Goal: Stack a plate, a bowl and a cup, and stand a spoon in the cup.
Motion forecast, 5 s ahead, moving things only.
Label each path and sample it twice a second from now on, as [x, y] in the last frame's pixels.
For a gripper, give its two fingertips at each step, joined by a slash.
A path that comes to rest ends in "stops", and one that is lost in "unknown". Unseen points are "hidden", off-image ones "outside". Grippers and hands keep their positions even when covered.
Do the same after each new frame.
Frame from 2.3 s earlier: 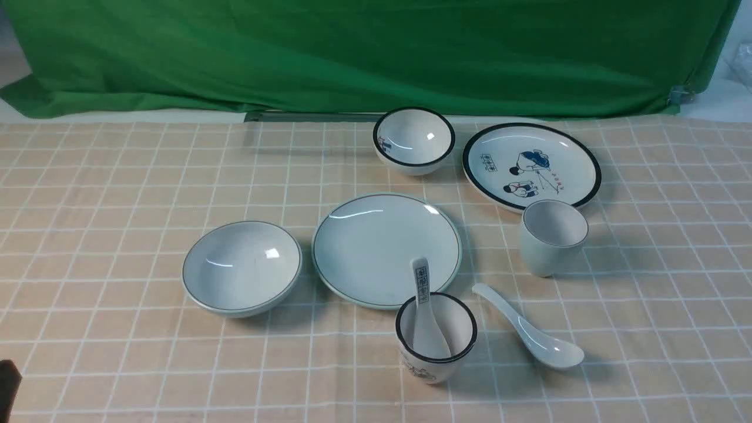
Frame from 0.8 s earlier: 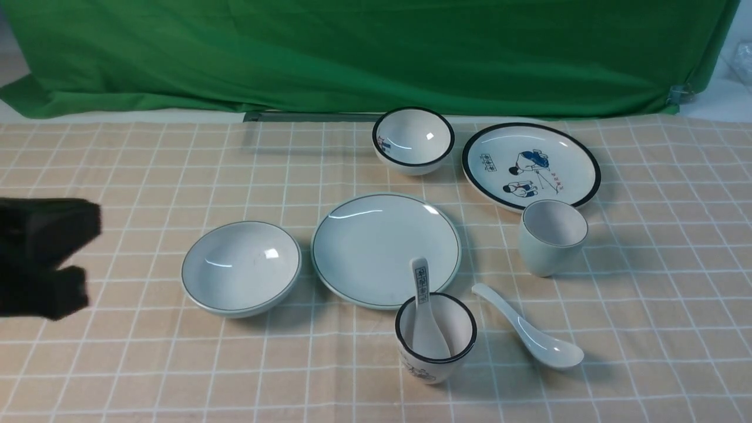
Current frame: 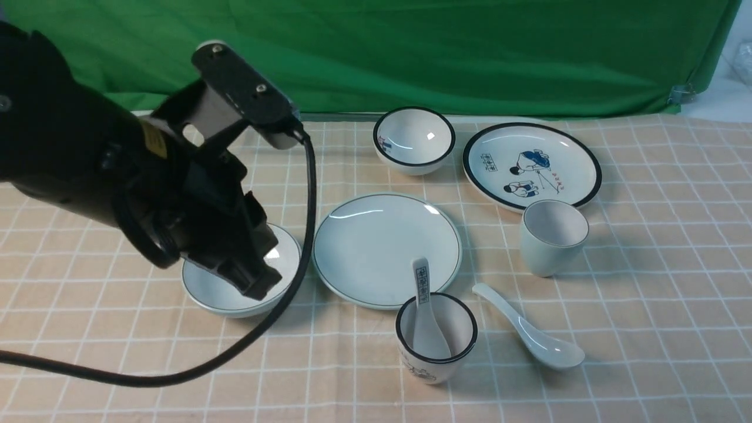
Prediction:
pale bowl with thin green rim: [242, 268] [242, 268] [242, 268] [249, 236] [315, 218] [380, 231] [386, 236] stops
plain pale cup: [553, 237] [553, 237] [553, 237] [553, 237] [553, 237] [553, 237] [553, 237] [554, 238] [536, 212] [467, 210] [403, 225]
robot's left gripper: [265, 243]/[265, 243] [268, 256]/[269, 257] [272, 279]/[289, 311] [266, 310]/[272, 319] [367, 210]/[369, 212] [406, 263]/[408, 267] [401, 211]/[429, 246] [282, 161]/[282, 161] [149, 245]/[149, 245] stops
robot's right gripper: outside outside outside outside outside outside [677, 336]/[714, 311] [521, 230]/[548, 214] [525, 248]/[533, 244] [385, 189]/[391, 185] [375, 229]/[381, 225]

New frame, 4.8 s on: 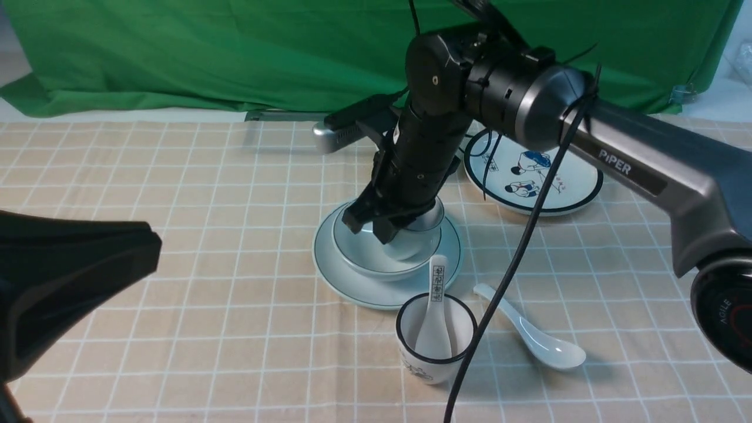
plain pale cup: [410, 226] [391, 223] stops
plain white spoon: [533, 333] [533, 333] [533, 333] [533, 333] [534, 332] [545, 322] [543, 262] [403, 132] [389, 157] [381, 175] [383, 185]
robot's left gripper: [149, 246]/[149, 246] [150, 248]/[150, 248] [150, 246]/[151, 246] [150, 244]/[150, 244] [154, 246]/[154, 246] [156, 248]/[156, 248] [155, 259]/[155, 259] [151, 256]/[151, 256] [151, 257]/[151, 257] [151, 259]/[151, 259] [63, 254]/[63, 254]
robot's right gripper: [381, 233]/[386, 230] [362, 236]/[393, 218] [473, 130]/[493, 114] [521, 318]/[547, 303] [498, 306]/[524, 293] [504, 311]/[517, 304] [524, 226]/[537, 221] [387, 96]/[402, 90] [354, 132]/[367, 126] [359, 158]/[388, 146] [422, 158]/[448, 145]

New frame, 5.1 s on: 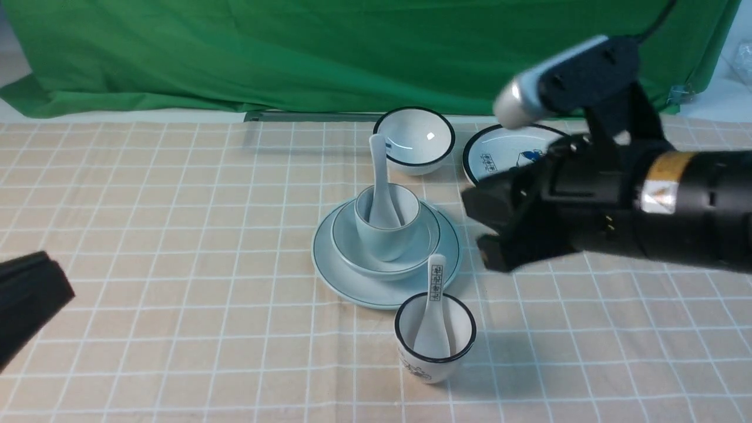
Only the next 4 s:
robot's left gripper: [55, 275]/[55, 275] [140, 365]/[140, 365] [167, 413]/[167, 413] [170, 419]/[170, 420] [170, 420]/[170, 420] [156, 383]/[156, 383] [7, 373]/[7, 373] stops
robot's right gripper: [467, 196]/[485, 185] [595, 337]/[607, 326] [739, 299]/[741, 298] outside outside outside outside stops

